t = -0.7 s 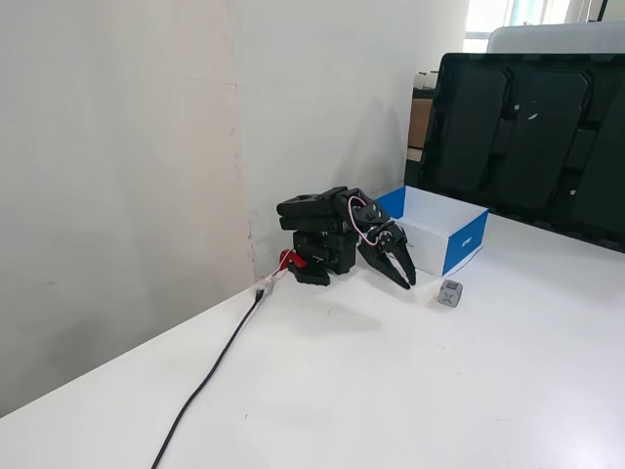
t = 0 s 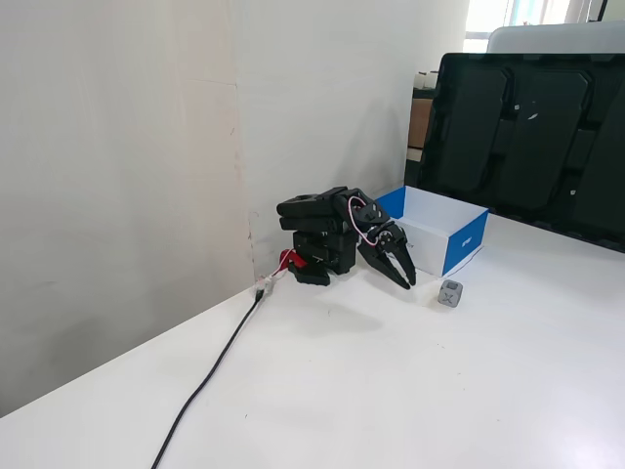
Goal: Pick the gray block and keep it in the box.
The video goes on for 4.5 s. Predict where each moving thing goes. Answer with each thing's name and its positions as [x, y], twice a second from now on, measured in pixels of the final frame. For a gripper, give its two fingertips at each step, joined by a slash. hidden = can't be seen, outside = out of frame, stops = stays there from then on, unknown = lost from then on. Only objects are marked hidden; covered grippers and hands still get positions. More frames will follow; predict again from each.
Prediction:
gray block: [450, 293] [450, 293] [450, 293] [454, 294] [459, 270] [448, 213] [427, 185] hidden hidden hidden
black gripper: [409, 288]/[414, 284] [412, 286]/[417, 281] [431, 268]/[444, 263] [441, 282]/[461, 280] [447, 271]/[471, 268] [439, 217]/[459, 210] [434, 207]/[444, 201] [438, 254]/[443, 250] [414, 287]/[419, 283] [413, 286]/[418, 282]

